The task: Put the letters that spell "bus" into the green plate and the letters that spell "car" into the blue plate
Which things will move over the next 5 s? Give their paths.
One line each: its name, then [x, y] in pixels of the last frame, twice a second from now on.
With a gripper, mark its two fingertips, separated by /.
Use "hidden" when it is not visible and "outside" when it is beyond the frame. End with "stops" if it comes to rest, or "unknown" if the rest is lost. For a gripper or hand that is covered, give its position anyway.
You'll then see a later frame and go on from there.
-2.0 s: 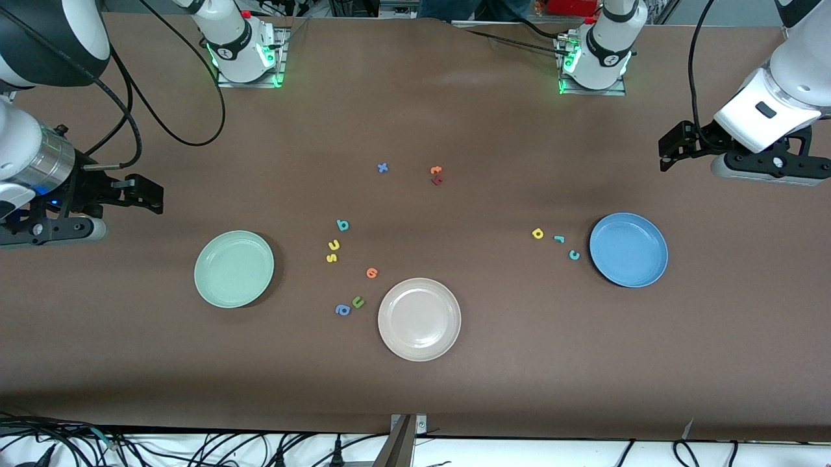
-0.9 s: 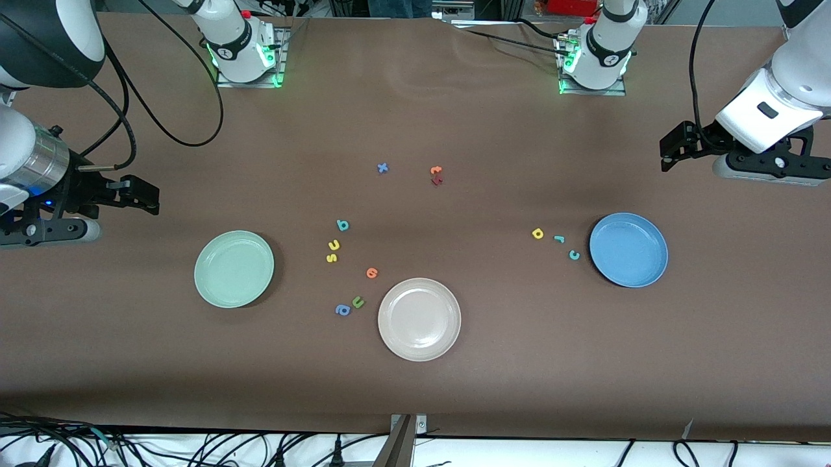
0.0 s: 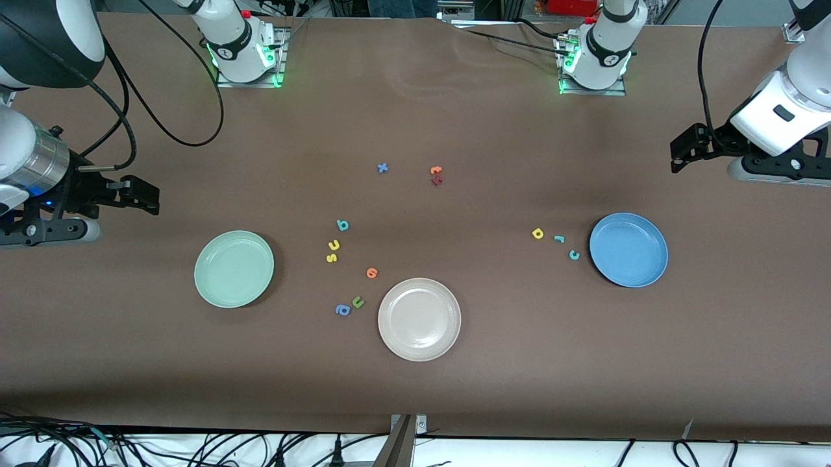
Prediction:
robot's left gripper: [675, 167]/[728, 172] [677, 168]/[731, 172] [677, 168]/[731, 172] [677, 168]/[731, 172] [677, 166]/[730, 170] [676, 164]/[729, 168] [676, 164]/[729, 168] [676, 164]/[729, 168] [645, 176]/[694, 182] [567, 217]/[607, 230] [543, 222]/[576, 240]
robot's right gripper: [100, 214]/[155, 210] [100, 214]/[155, 210] [100, 214]/[155, 210] [100, 214]/[155, 210] [100, 214]/[155, 210] [100, 214]/[155, 211] [100, 214]/[155, 211] [100, 214]/[155, 211] [100, 214]/[155, 211] [102, 216]/[156, 213] [162, 242]/[211, 233]

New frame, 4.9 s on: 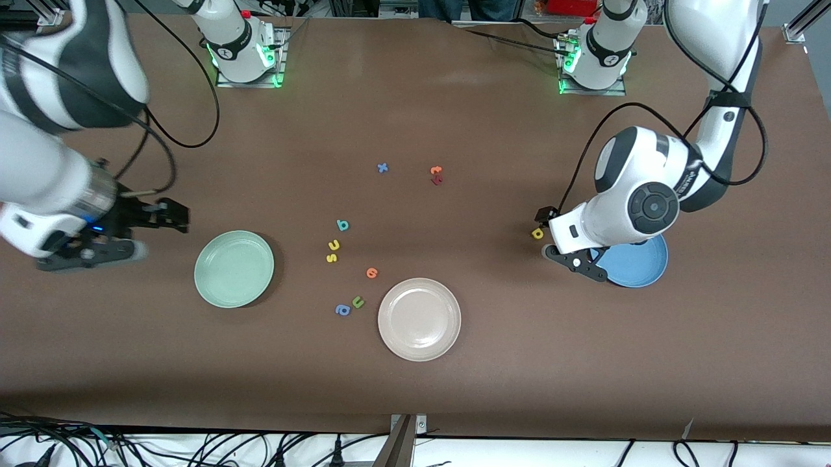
robot's left gripper: [544, 223]/[579, 240] [537, 220]/[565, 241] [528, 213]/[551, 236] [527, 218]/[544, 238] [532, 227]/[538, 234] [570, 225]/[578, 233] [617, 230]/[624, 237] [598, 229]/[620, 255] [566, 244]/[581, 276] [569, 246]/[577, 277] [573, 239]/[579, 269]
robot's right gripper: [134, 237]/[184, 229] [231, 257]/[275, 250] [269, 266]/[308, 262] [300, 259]/[336, 251] [310, 264]/[343, 252] [314, 268]/[346, 255] [315, 267]/[344, 256] [317, 265]/[342, 256] [318, 264]/[341, 257] [321, 263]/[339, 258] [326, 262]/[335, 259]

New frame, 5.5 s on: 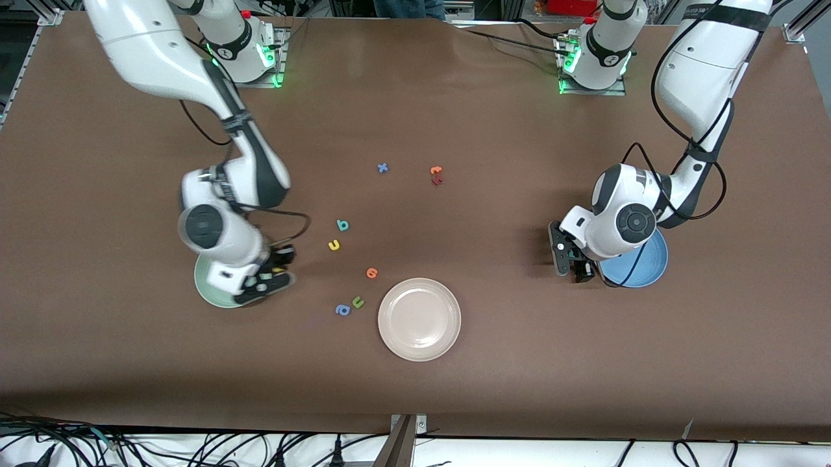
yellow letter s: [277, 270] hidden hidden [239, 271] stops
robot's left gripper: [567, 242]/[572, 267] [568, 246]/[570, 260] [570, 249]/[572, 259] [592, 248]/[594, 258] [618, 240]/[625, 262] [574, 227]/[587, 259] [554, 222]/[565, 253] [558, 222]/[567, 254] [555, 227]/[562, 248] [557, 235]/[559, 241] [576, 232]/[578, 239]
robot's right gripper: [274, 271]/[284, 267] [231, 274]/[241, 268] [227, 275]/[245, 265] [244, 272]/[272, 262] [294, 255]/[327, 253] [310, 246]/[342, 238] [314, 250]/[341, 237] [320, 247]/[339, 237] stops

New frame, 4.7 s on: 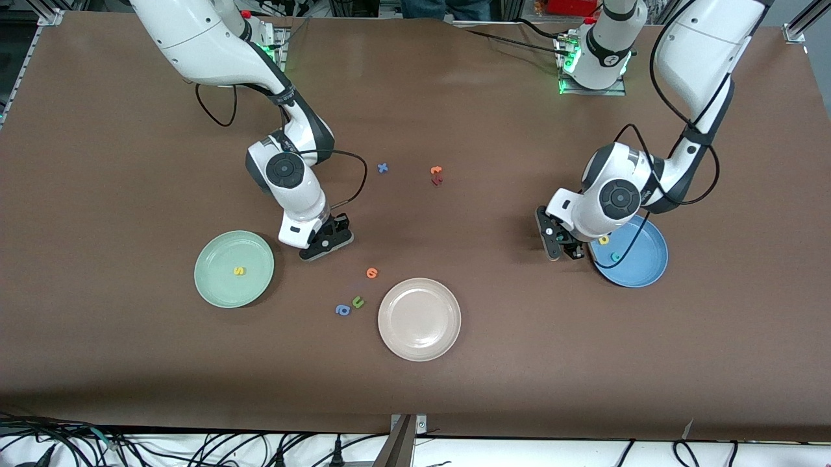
robot's left gripper: [559, 236]/[561, 242] [600, 231]/[603, 237] [648, 231]/[660, 252] [657, 225]/[684, 259] [635, 215]/[675, 243] [668, 198]/[721, 210] [667, 164]/[718, 168] [661, 167]/[711, 171] [667, 169]/[718, 172] stops
robot's right gripper: [323, 248]/[337, 242] [327, 248]/[335, 244] [318, 254]/[327, 250] [253, 266]/[262, 261] [219, 268]/[227, 263] [227, 268]/[252, 256] [296, 250]/[327, 244] [324, 231]/[354, 218] [331, 226]/[352, 216] [335, 226]/[356, 217] [341, 225]/[350, 221]

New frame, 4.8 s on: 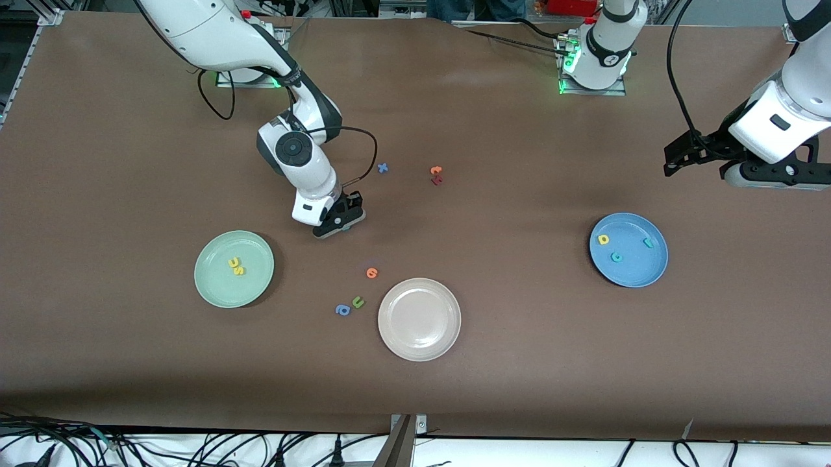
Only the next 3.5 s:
robot's right gripper: [338, 226]/[353, 219] [329, 234]/[338, 230] [264, 255]/[274, 251] [217, 261]/[225, 255] [218, 268]/[228, 261] [204, 277]/[232, 258] [163, 244]/[202, 227] [108, 195]/[158, 182]

